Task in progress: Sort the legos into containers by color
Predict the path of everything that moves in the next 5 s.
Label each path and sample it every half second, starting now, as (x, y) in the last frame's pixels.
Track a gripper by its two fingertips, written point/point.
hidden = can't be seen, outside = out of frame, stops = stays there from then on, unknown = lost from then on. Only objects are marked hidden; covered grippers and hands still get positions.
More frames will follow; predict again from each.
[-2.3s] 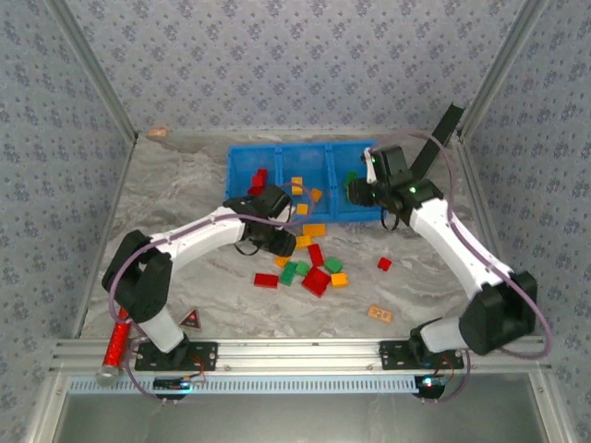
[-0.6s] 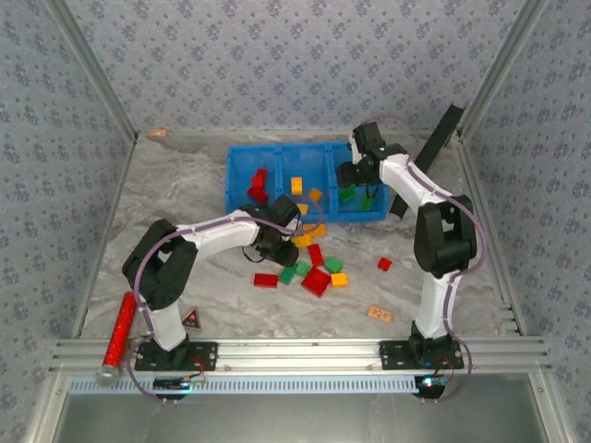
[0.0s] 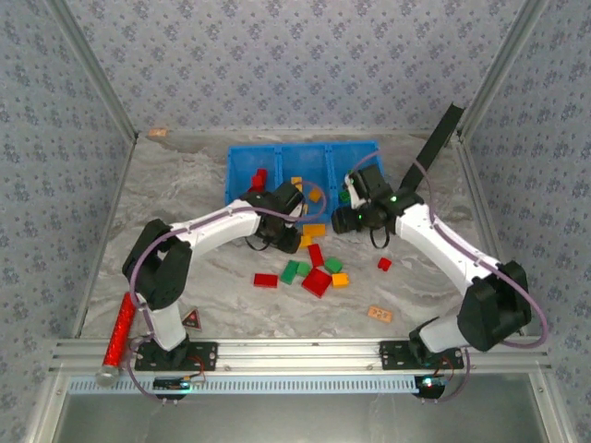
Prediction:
square green brick: (333, 265) hidden hidden hidden hidden hidden hidden hidden hidden hidden (347, 185)
robot's left gripper: (281, 243)/(292, 247) (289, 191)/(300, 194) (296, 186)/(307, 189) (296, 188)/(309, 191) (291, 184)/(306, 188) (260, 237)/(276, 240) (239, 273)/(259, 268) (240, 285)/(259, 267) (249, 287)/(267, 265) (254, 293)/(269, 270) (259, 297)/(272, 275)
robot's right gripper: (338, 223)/(359, 219) (333, 270)/(354, 266) (331, 279)/(353, 276) (327, 269)/(349, 265) (330, 269)/(346, 264) (332, 265)/(341, 262) (333, 244)/(342, 241) (352, 192)/(362, 191) (345, 178)/(354, 177) (341, 184)/(352, 183) (341, 181)/(356, 180)

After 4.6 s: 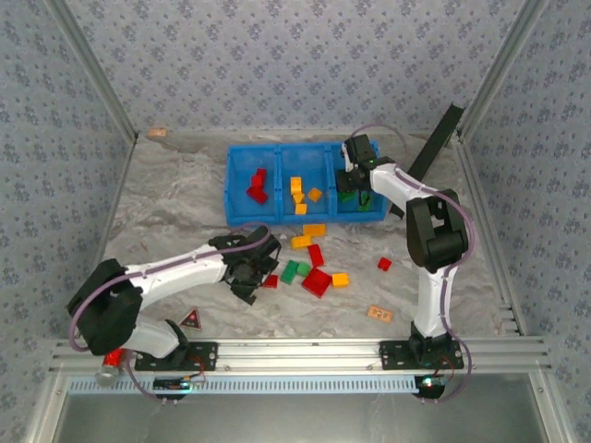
long red brick: (266, 281) (266, 284) (263, 292) (258, 268) (254, 218) (253, 209) (254, 207) (252, 206) (251, 206) hidden (251, 206)
robot's left gripper: (255, 294)/(270, 271) (258, 300)/(271, 278) (258, 300)/(264, 291) (253, 275)/(259, 268) (249, 219)/(256, 213) (248, 208)/(255, 203) (248, 208)/(261, 200) (244, 202)/(260, 197) (276, 223)/(294, 225) (281, 251)/(300, 254) (299, 274)/(319, 279)
robot's right gripper: (341, 184)/(353, 182) (341, 179)/(356, 177) (341, 174)/(358, 172) (360, 226)/(381, 227) (349, 254)/(370, 255) (335, 270)/(359, 271) (331, 282)/(354, 283) (334, 284)/(351, 284) (343, 279)/(356, 279) (356, 232)/(369, 231) (349, 170)/(361, 170)

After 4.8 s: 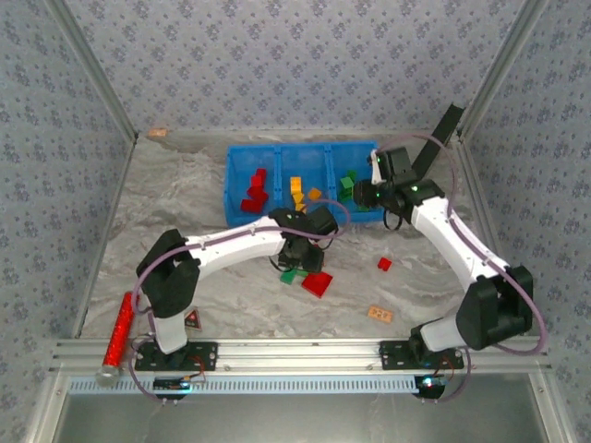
square yellow brick: hidden hidden hidden (312, 192) (312, 198) (313, 208) (313, 208) (313, 208) (313, 208) hidden (313, 208)
narrow red brick: (313, 287) hidden hidden hidden hidden (304, 292) (304, 294) (295, 279) (283, 253) hidden hidden
robot's left gripper: (294, 263)/(313, 267) (303, 282)/(324, 290) (303, 284)/(322, 294) (305, 282)/(324, 293) (305, 280)/(330, 294) (308, 280)/(332, 295) (303, 288)/(321, 298) (294, 293)/(301, 296) (263, 220)/(271, 220) (248, 184)/(255, 183) (251, 193)/(258, 191)
robot's right gripper: (358, 193)/(371, 193) (327, 162)/(339, 160) (302, 168)/(312, 164) (298, 180)/(311, 172) (296, 182)/(311, 174) (297, 182)/(312, 173) (299, 179)/(314, 171) (307, 173)/(324, 166) (306, 198)/(324, 190) (298, 276)/(313, 259) (297, 284)/(305, 262)

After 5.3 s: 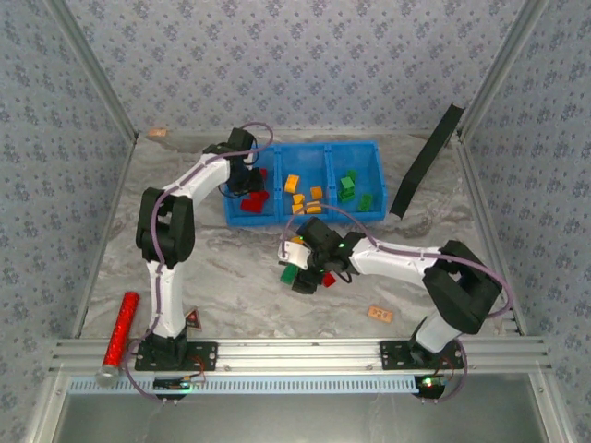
small green brick: hidden hidden hidden hidden (319, 263) hidden hidden hidden hidden hidden (340, 189)
robot's left gripper: (252, 191)/(258, 190) (248, 189)/(262, 186) (244, 172)/(259, 169) (236, 185)/(254, 184) (234, 189)/(253, 189) (231, 188)/(252, 189) (228, 191)/(249, 192) (250, 208)/(271, 215) (331, 251)/(349, 269) (377, 258)/(399, 271) (377, 259)/(399, 271)
robot's right gripper: (295, 284)/(301, 262) (296, 280)/(300, 262) (296, 269)/(297, 264) (300, 241)/(305, 229) (315, 249)/(330, 244) (311, 261)/(332, 263) (317, 261)/(330, 262) (327, 243)/(336, 243) (346, 180)/(354, 180) (339, 176)/(349, 176) (329, 175)/(342, 175)

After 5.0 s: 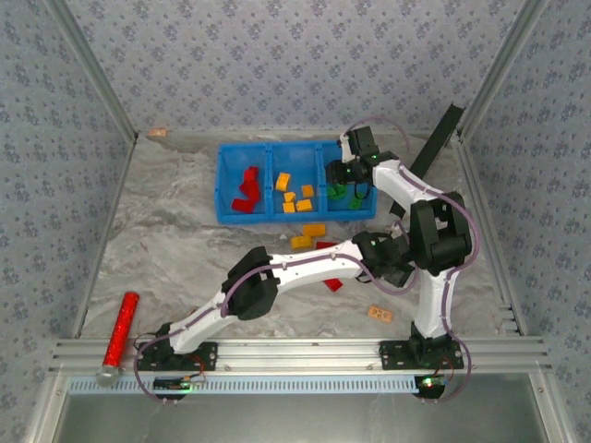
robot's left gripper: (377, 259)/(399, 271) (374, 260)/(394, 272) (368, 259)/(387, 269) (377, 259)/(391, 266) (375, 259)/(383, 263) (322, 205)/(331, 208) (252, 167)/(263, 168) (236, 180)/(245, 180) (241, 188)/(256, 187) (232, 173)/(253, 172) (219, 165)/(243, 163)
robot's right gripper: (329, 175)/(342, 175) (328, 179)/(342, 178) (326, 167)/(339, 165) (329, 166)/(342, 164) (341, 158)/(356, 155) (365, 175)/(386, 172) (335, 240)/(355, 235) (303, 261)/(324, 259) (283, 269)/(306, 272) (269, 270)/(292, 272) (281, 276)/(293, 275)

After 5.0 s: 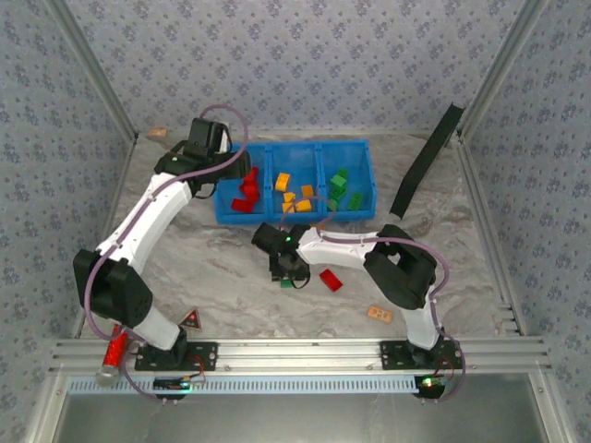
long red brick: (331, 280) (331, 280) (331, 280) (331, 280) (331, 280) (331, 280) (331, 280) (331, 280) (314, 269) (269, 237) hidden
long green brick: (286, 276) hidden hidden hidden hidden hidden (342, 188) stops
robot's left gripper: (219, 164)/(243, 163) (219, 213)/(244, 210) (278, 263)/(302, 259) (325, 281)/(350, 274) (323, 291)/(350, 285) (321, 283)/(345, 276) (318, 280)/(341, 272) (321, 284)/(338, 278) (323, 286)/(331, 283) (269, 244)/(278, 241) (235, 202)/(243, 199)
robot's right gripper: (281, 276)/(293, 275) (300, 246)/(309, 243) (346, 185)/(355, 184) (341, 185)/(349, 184) (337, 187)/(349, 185) (333, 181)/(349, 178) (333, 176)/(351, 172) (335, 172)/(355, 168) (338, 175)/(360, 169) (324, 221)/(343, 210) (297, 268)/(304, 246)

